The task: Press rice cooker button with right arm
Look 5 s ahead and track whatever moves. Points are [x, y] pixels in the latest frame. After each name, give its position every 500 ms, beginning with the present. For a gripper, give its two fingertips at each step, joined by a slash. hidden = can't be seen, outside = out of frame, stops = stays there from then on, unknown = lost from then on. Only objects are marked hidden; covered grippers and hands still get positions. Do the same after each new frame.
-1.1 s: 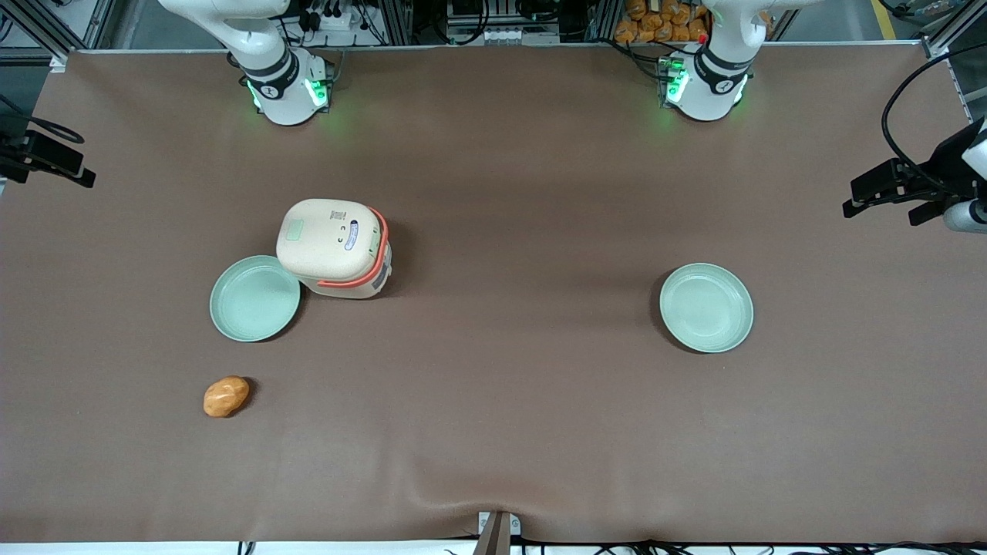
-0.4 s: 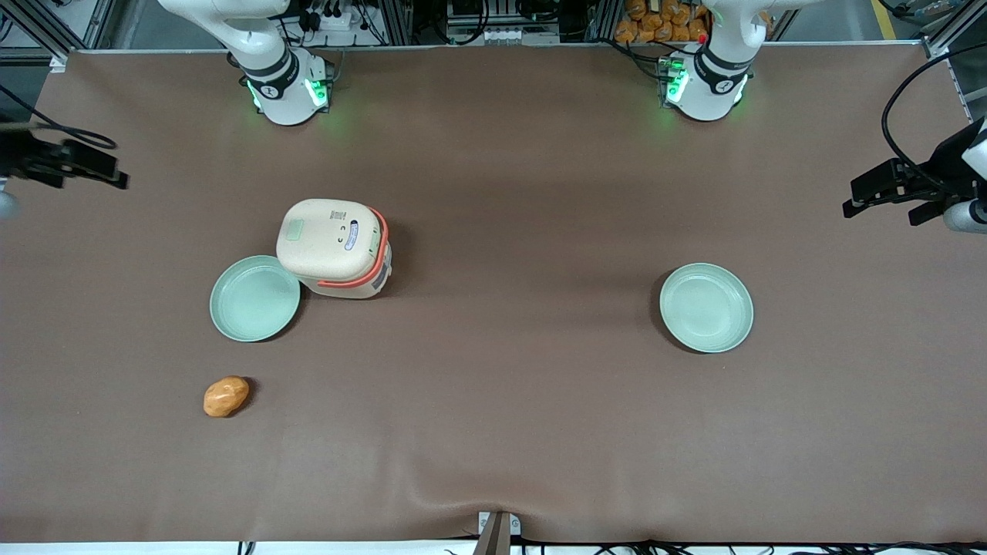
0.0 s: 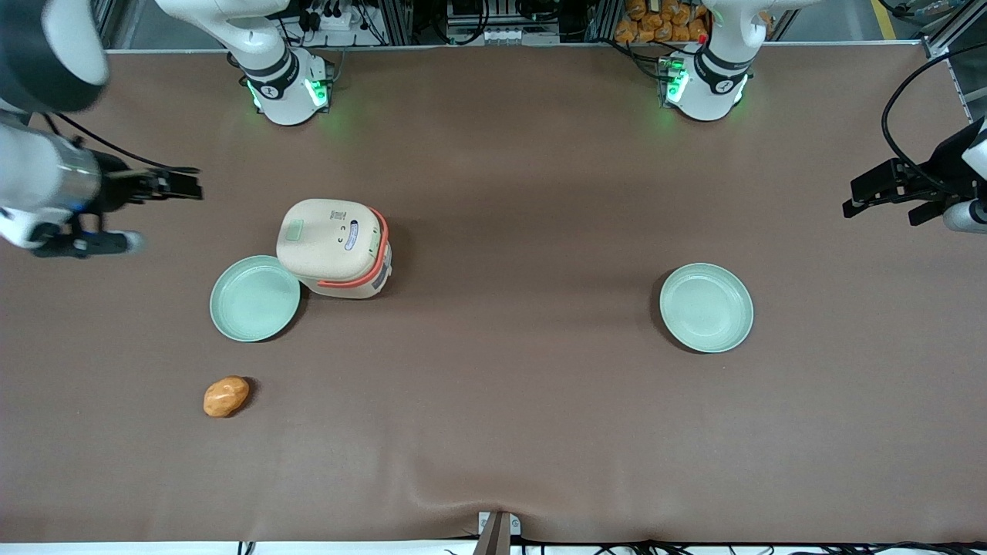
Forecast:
gripper: [145, 198]/[199, 193] [201, 207]/[250, 202] [220, 210]/[266, 207] [239, 217]/[277, 217] [270, 225]/[273, 225] [282, 232]/[283, 232] [293, 230]/[294, 230] [294, 230]/[295, 230] [293, 231]/[293, 231] [287, 227]/[287, 227] [243, 229]/[264, 229]

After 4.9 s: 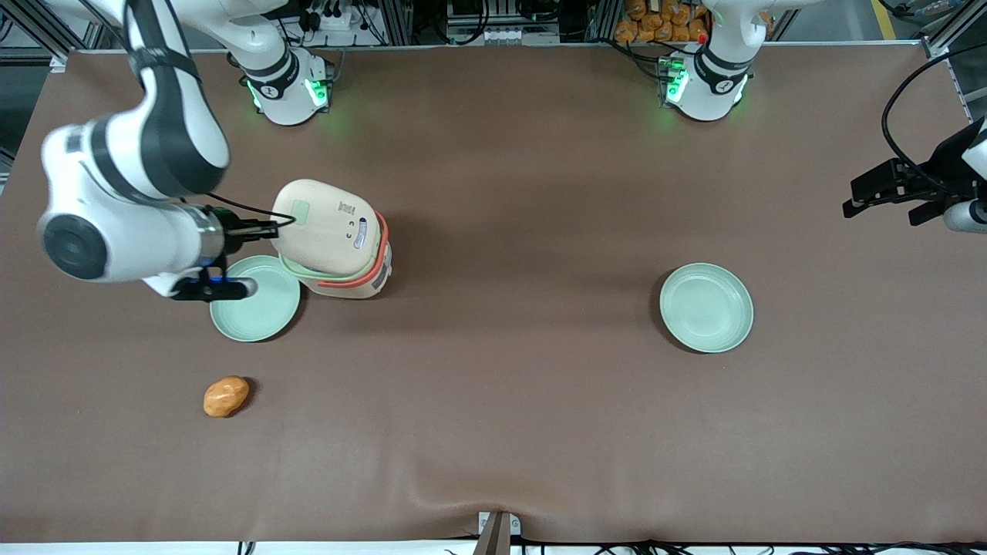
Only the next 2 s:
gripper: [264, 227]/[275, 227] [147, 228]/[197, 229] [40, 216]/[97, 215] [42, 186]/[100, 189] [44, 170]/[104, 172]

